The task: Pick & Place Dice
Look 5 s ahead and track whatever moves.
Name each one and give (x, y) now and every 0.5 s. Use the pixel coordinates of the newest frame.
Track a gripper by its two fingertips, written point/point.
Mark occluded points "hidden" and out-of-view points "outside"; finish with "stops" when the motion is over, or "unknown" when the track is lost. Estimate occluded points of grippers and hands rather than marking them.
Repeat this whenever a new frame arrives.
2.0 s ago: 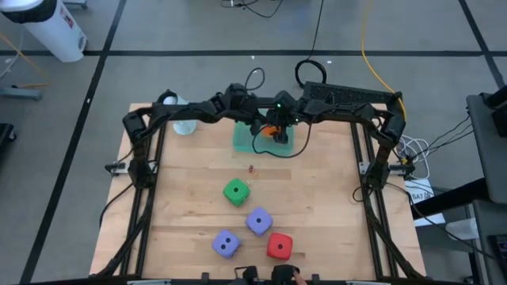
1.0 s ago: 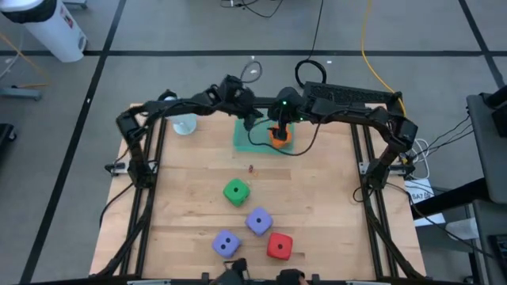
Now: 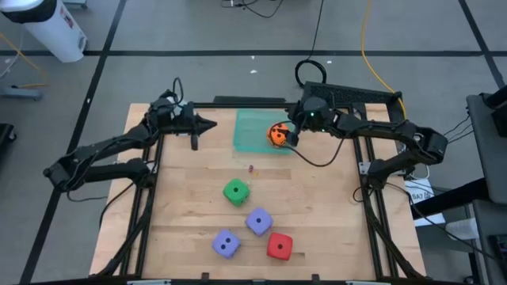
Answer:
robot's right gripper: (276, 128)/(284, 111) (277, 132)/(285, 115) (283, 137)/(289, 123) (285, 133)/(285, 133) (286, 136)/(286, 136) (289, 145)/(289, 145) (284, 142)/(284, 142) (281, 133)/(281, 133) (285, 121)/(285, 121) (276, 129)/(276, 129) (287, 154)/(287, 154)

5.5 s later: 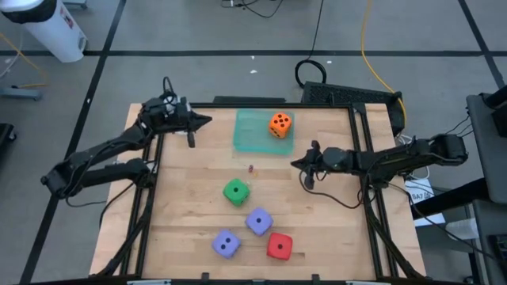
robot's left gripper: (212, 118)/(212, 118) (209, 124)/(209, 125) (207, 127)/(207, 128) (211, 134)/(211, 134) (211, 134)/(211, 134) (211, 134)/(211, 134) (212, 137)/(212, 138) (213, 140)/(213, 140) (213, 149)/(213, 149) stops
robot's right gripper: (290, 164)/(290, 164) (290, 168)/(290, 168) (292, 166)/(292, 166) (289, 183)/(289, 183) (285, 196)/(285, 196) (278, 201)/(278, 201) (274, 235)/(276, 226) (281, 254)/(282, 242) (286, 253)/(287, 247) (282, 252)/(284, 247) (276, 255)/(280, 239)

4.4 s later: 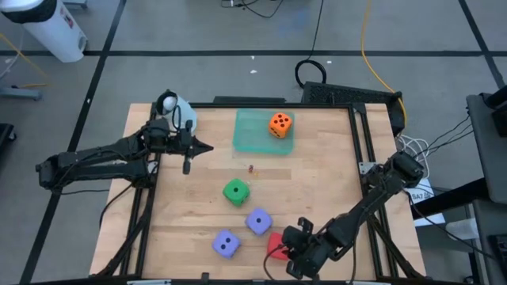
red die: (280, 246) (279, 246) (278, 246) (278, 241) (282, 236) (284, 232) (286, 230) (285, 230) (284, 229) (283, 228) hidden
robot's right gripper: (283, 253)/(284, 247) (277, 255)/(281, 241) (275, 253)/(279, 237) (286, 238)/(292, 224) (287, 226)/(294, 212) (282, 231)/(288, 216) (283, 227)/(288, 210) (285, 234)/(290, 218) stops

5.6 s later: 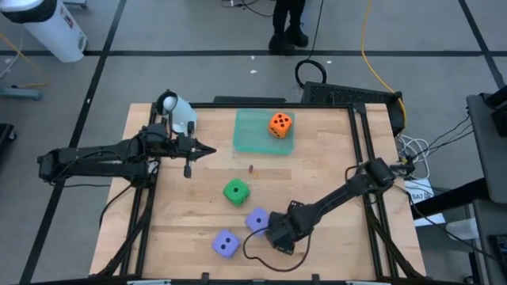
red die: hidden hidden hidden (273, 136) (266, 130) (260, 125) (257, 125) (255, 126) (253, 128) (254, 127) (257, 125)
robot's left gripper: (217, 150)/(217, 151) (216, 152)/(216, 152) (217, 150)/(217, 151) (217, 146)/(217, 146) (232, 138)/(232, 138) (243, 127)/(243, 128) (256, 121)/(256, 122) (255, 120)/(255, 120) (254, 116)/(254, 116) (254, 120)/(254, 120) (251, 122)/(251, 122)
robot's right gripper: (286, 244)/(292, 223) (289, 238)/(292, 219) (283, 182)/(288, 163) (273, 145)/(275, 126) (266, 133)/(265, 116) (255, 133)/(255, 114) (255, 135)/(254, 116) (254, 132)/(254, 113) (254, 132)/(254, 113) (255, 129)/(256, 110) (268, 121)/(272, 105)

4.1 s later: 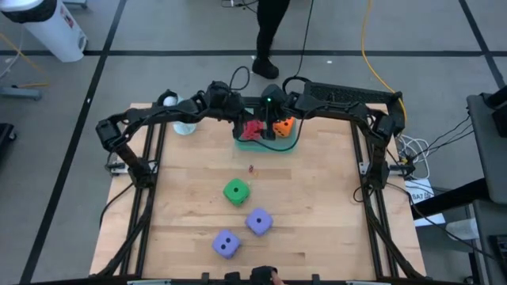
robot's left gripper: (256, 118)/(256, 118) (253, 121)/(253, 121) (249, 120)/(249, 120) (222, 121)/(222, 121) (213, 127)/(213, 127) stops
robot's right gripper: (253, 132)/(253, 113) (257, 125)/(259, 106) (270, 122)/(273, 109) (275, 140)/(275, 139) (288, 151)/(288, 150) (285, 162)/(286, 158) (264, 192)/(264, 177) (258, 217)/(253, 195) (264, 226)/(253, 205) (261, 229)/(249, 209) (262, 233)/(250, 214)

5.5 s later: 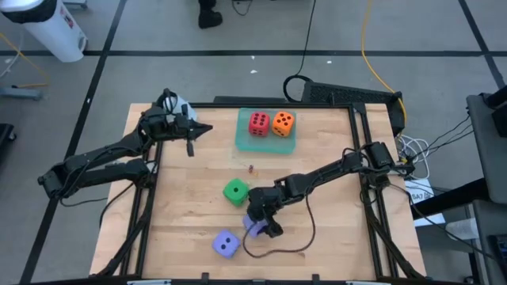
purple die: (255, 223) (250, 190) (257, 151) (268, 122) (269, 121) (270, 121) (274, 125) (279, 132) (282, 138) stops
robot's right gripper: (259, 226)/(252, 209) (250, 211)/(246, 192) (253, 154)/(255, 136) (265, 126)/(270, 111) (266, 126)/(270, 112) (267, 123)/(271, 109) (274, 138)/(277, 124) (279, 143)/(282, 128) (277, 146)/(281, 129) (278, 141)/(282, 123) (278, 138)/(283, 120)

